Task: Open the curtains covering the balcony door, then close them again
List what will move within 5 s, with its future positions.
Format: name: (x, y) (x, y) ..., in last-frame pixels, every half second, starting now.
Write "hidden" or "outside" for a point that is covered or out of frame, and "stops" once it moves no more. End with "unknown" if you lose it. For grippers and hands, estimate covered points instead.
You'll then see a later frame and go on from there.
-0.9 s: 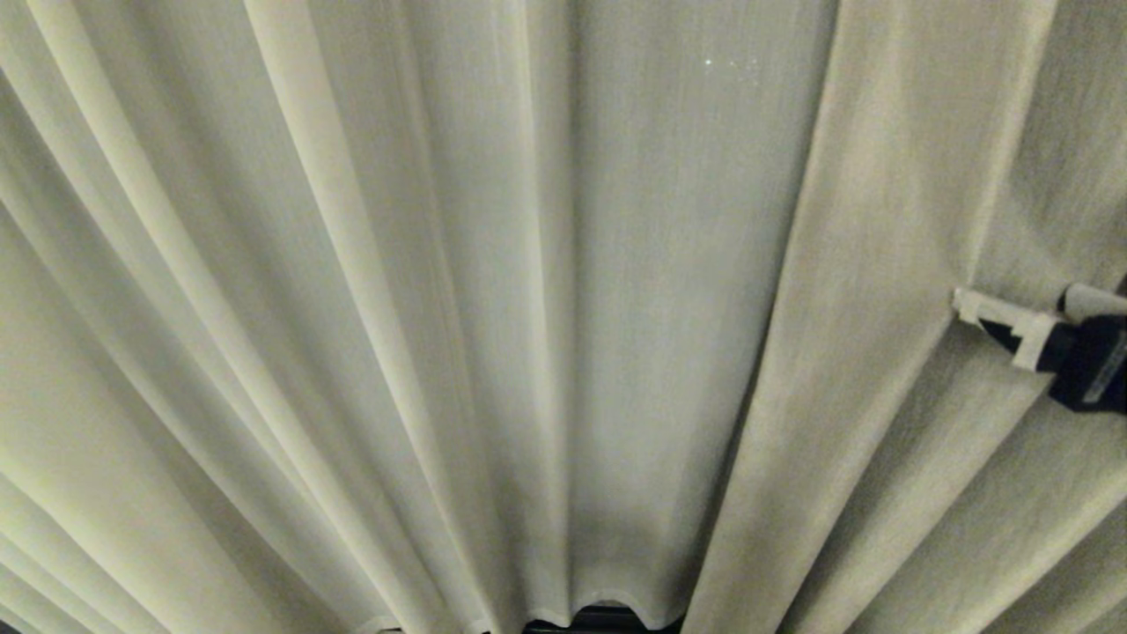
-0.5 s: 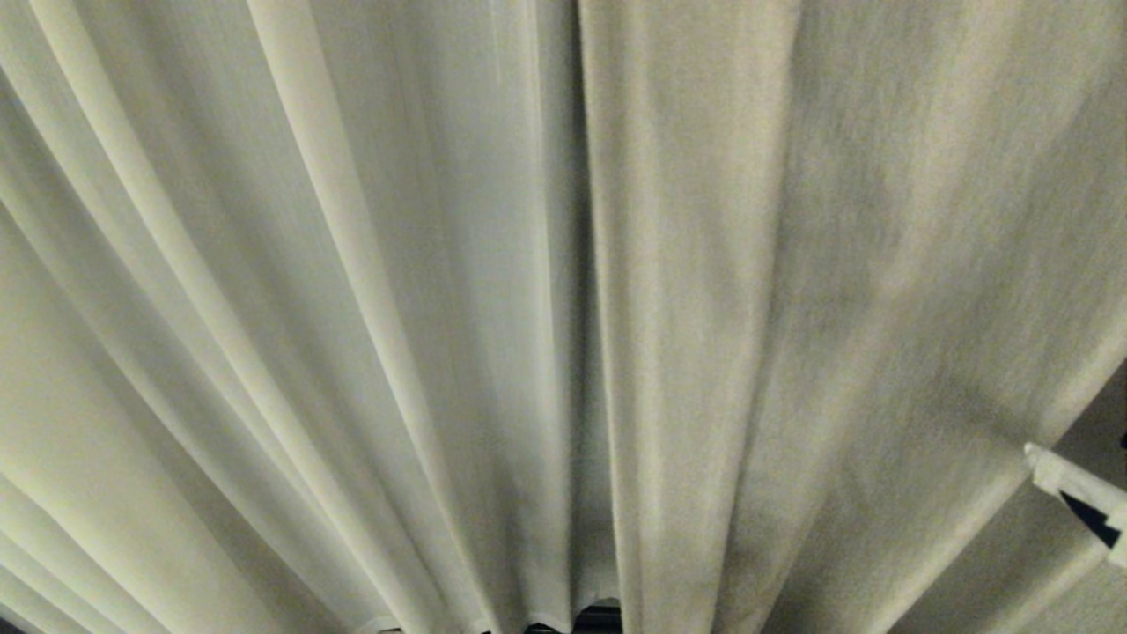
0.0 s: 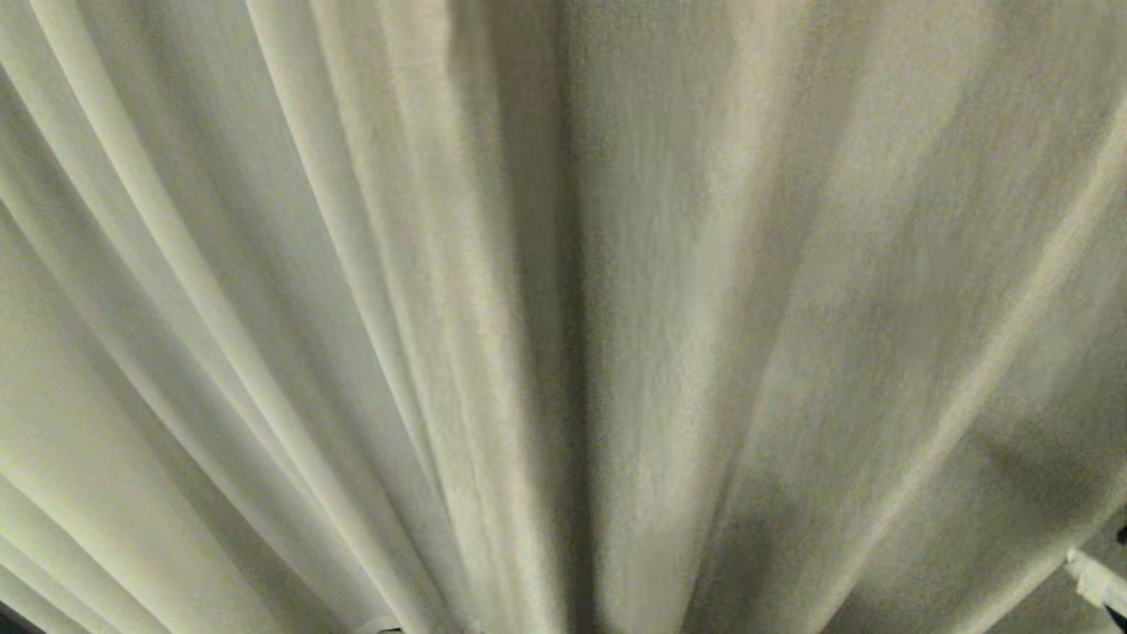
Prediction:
beige fabric curtain: (764, 303) (706, 296) (655, 290) (621, 293) (597, 301) (578, 309) stops

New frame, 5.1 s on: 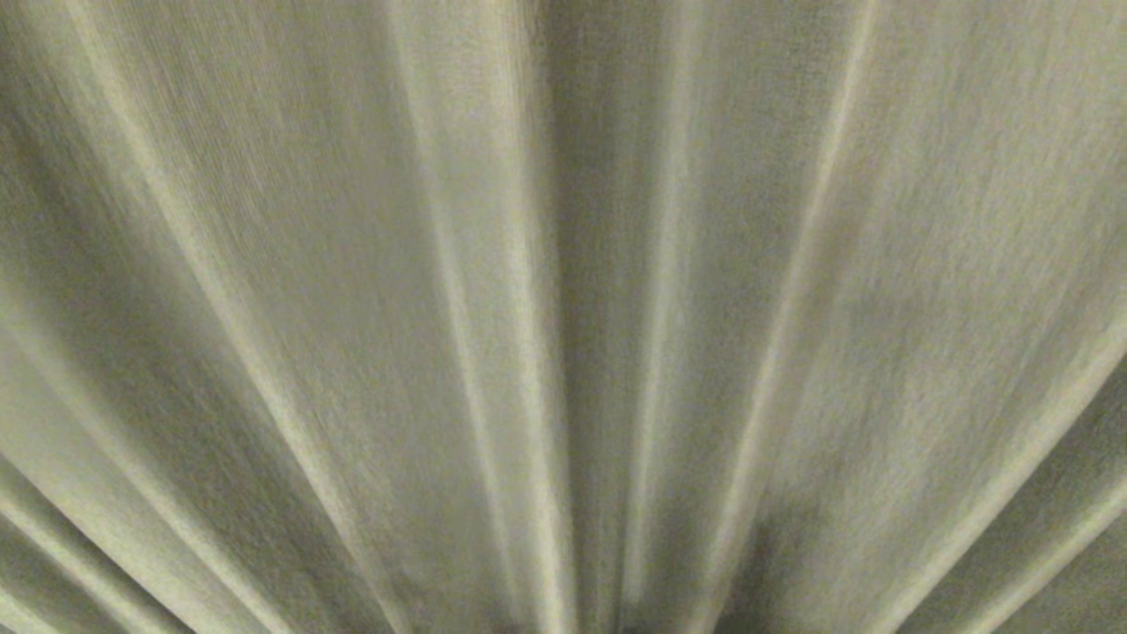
beige fabric curtain: (572, 312) (576, 310) (587, 307) (611, 299) (663, 299) (720, 301) (779, 305) (843, 315) (866, 317) stops
beige fabric curtain: (51, 592) (59, 583) (74, 560) (97, 511) (129, 446) (162, 378) (215, 338) (279, 320) (303, 316) stops

